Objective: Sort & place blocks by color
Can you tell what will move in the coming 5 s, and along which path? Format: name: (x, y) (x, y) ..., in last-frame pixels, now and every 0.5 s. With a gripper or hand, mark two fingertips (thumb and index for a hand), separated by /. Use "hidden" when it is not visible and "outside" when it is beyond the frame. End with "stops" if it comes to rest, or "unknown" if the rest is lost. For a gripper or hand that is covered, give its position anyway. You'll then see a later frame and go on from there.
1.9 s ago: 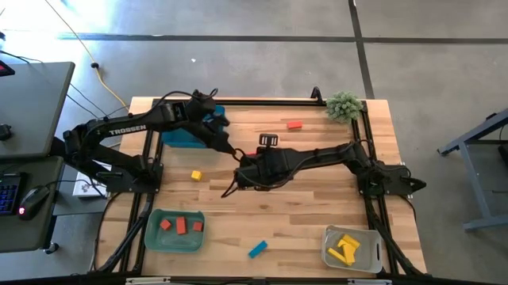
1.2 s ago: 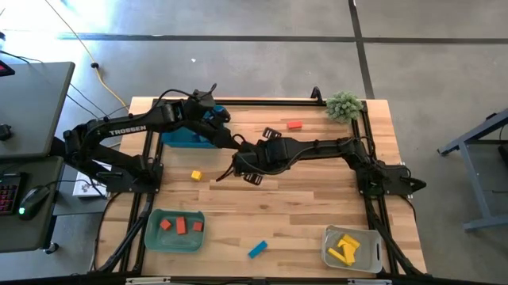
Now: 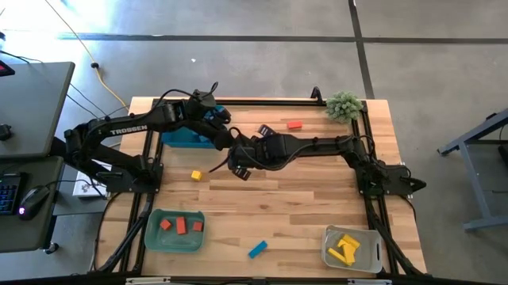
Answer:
red rectangular block: hidden hidden (206, 165) (190, 187) (174, 208) (167, 221) (167, 227) (171, 237) hidden hidden hidden
robot's left gripper: (240, 146)/(242, 148) (235, 147)/(236, 150) (203, 165)/(205, 169) (181, 184)/(181, 189) (167, 205)/(167, 211) (164, 219)/(165, 225) (164, 227)/(165, 236) (165, 240)/(167, 249) (182, 251)/(181, 259) (188, 256)/(186, 263) (187, 257)/(184, 264)
robot's right gripper: (244, 151)/(247, 146) (241, 159)/(248, 148) (241, 177)/(247, 165) (237, 176)/(244, 165) (237, 177)/(244, 166) (238, 188)/(244, 176) (242, 205)/(246, 192) (253, 235)/(250, 221) (259, 257)/(252, 243) (262, 256)/(256, 243) (264, 250)/(260, 242)

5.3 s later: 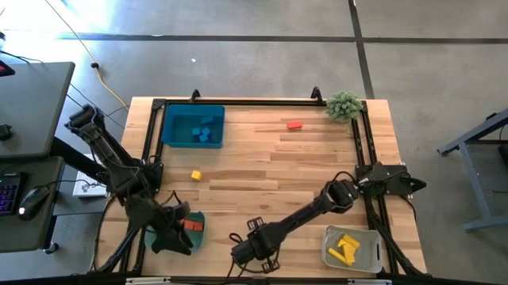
robot's left gripper: (193, 249)/(190, 255) (198, 212)/(194, 218) (195, 183)/(193, 190) (201, 166)/(200, 174) (203, 146)/(206, 152) (204, 137)/(208, 140) (207, 136)/(212, 137) (216, 135)/(222, 135) (221, 132)/(225, 132) (224, 129)/(225, 130) (218, 123)/(219, 124)
robot's right gripper: (262, 249)/(261, 246) (257, 245)/(257, 241) (246, 231)/(247, 228) (235, 209)/(236, 205) (229, 185)/(229, 181) (228, 162)/(228, 158) (231, 141)/(230, 137) (229, 134)/(229, 131) (229, 131)/(229, 128) (230, 128)/(229, 124) (229, 132)/(229, 123)

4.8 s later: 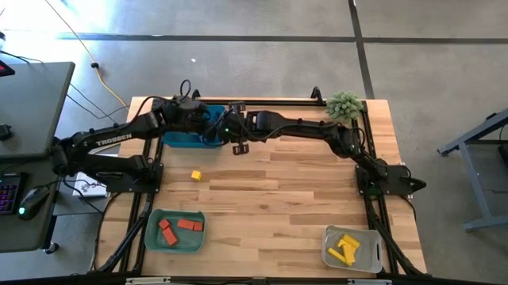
operator's hand: outside outside outside outside outside (280, 283)/(286, 277) (289, 281)/(295, 272) (303, 276)/(310, 263) (307, 272)/(313, 259) (315, 272)/(323, 259) (326, 277)/(334, 265)
robot's left gripper: (222, 126)/(223, 127) (212, 120)/(213, 121) (202, 118)/(203, 119) (202, 124)/(203, 125) (202, 123)/(205, 125) (200, 120)/(205, 124) (200, 119)/(206, 122) (201, 118)/(206, 121) (200, 117)/(205, 120) (201, 115)/(206, 118) (202, 113)/(208, 116)
robot's right gripper: (230, 130)/(230, 122) (226, 141)/(227, 131) (214, 151)/(211, 141) (209, 143)/(208, 133) (230, 136)/(230, 126) (256, 128)/(255, 119) (276, 122)/(276, 114) (291, 127)/(291, 119) (292, 126)/(292, 119) (295, 126)/(296, 119) (297, 120)/(299, 113)

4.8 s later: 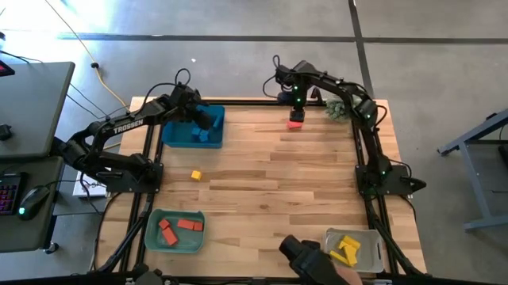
red rectangular block: (294, 125) (294, 125) (294, 125) (294, 125) (294, 125) (293, 125) (290, 124) (287, 124) (281, 123) hidden hidden
operator's hand: (321, 275)/(329, 262) (333, 279)/(341, 268) (333, 282)/(341, 272) (325, 279)/(331, 267) (318, 275)/(322, 262) (317, 274)/(321, 261) outside outside outside outside outside
robot's left gripper: (202, 113)/(207, 116) (202, 113)/(208, 116) (202, 112)/(207, 114) (202, 112)/(207, 114) (202, 111)/(207, 114) (202, 111)/(207, 114) (202, 111)/(207, 114) (205, 115)/(211, 117) (216, 121)/(220, 122) (221, 129)/(224, 131) (233, 132)/(236, 132)
robot's right gripper: (297, 121)/(297, 114) (300, 121)/(301, 115) (308, 129)/(310, 122) (299, 125)/(299, 117) (295, 127)/(294, 118) (297, 129)/(296, 121) (297, 131)/(296, 124) (297, 131)/(297, 128) (272, 127)/(273, 123) (252, 133)/(253, 128) (250, 134)/(251, 129)

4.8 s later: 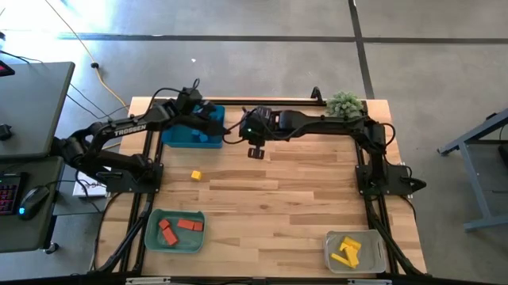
red rectangular block: hidden hidden hidden hidden hidden (229, 141) (214, 161) (189, 201) (183, 218) (177, 236) (180, 240)
robot's left gripper: (228, 133)/(230, 133) (236, 132)/(239, 133) (237, 135)/(240, 135) (237, 136)/(240, 135) (239, 136)/(240, 136) (232, 140)/(232, 141) (212, 159)/(213, 160) (188, 198)/(188, 199) (171, 221)/(172, 223) (173, 231)/(175, 234) (177, 227)/(180, 233)
robot's right gripper: (249, 135)/(250, 131) (250, 133)/(251, 128) (244, 138)/(244, 133) (242, 137)/(242, 132) (242, 136)/(242, 130) (242, 139)/(241, 129) (240, 141)/(241, 131) (242, 136)/(242, 126) stops

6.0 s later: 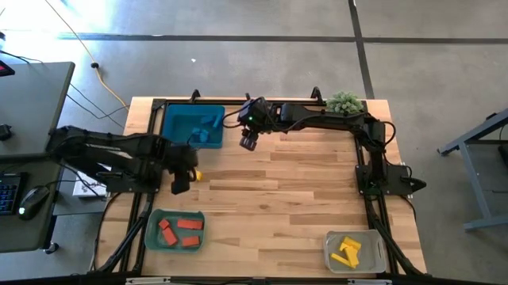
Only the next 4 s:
yellow cube: (196, 175) (196, 175) (197, 175) (200, 175) (203, 175) (204, 167) (214, 150) (217, 137) (221, 126)
passer-by's hand: outside outside outside outside outside outside outside (418, 9)/(410, 14) (455, 124)/(444, 128)
robot's left gripper: (192, 172)/(192, 180) (194, 159)/(192, 170) (197, 168)/(193, 179) (197, 171)/(194, 181) (198, 173)/(197, 178) (200, 167)/(200, 172) (213, 150)/(213, 154) (218, 136)/(218, 138) (224, 123)/(224, 125)
robot's right gripper: (242, 130)/(246, 122) (242, 130)/(247, 122) (242, 130)/(247, 122) (242, 130)/(247, 122) (242, 130)/(247, 122) (240, 140)/(243, 132) (238, 144)/(240, 136) (229, 141)/(229, 132) (225, 131)/(227, 122)

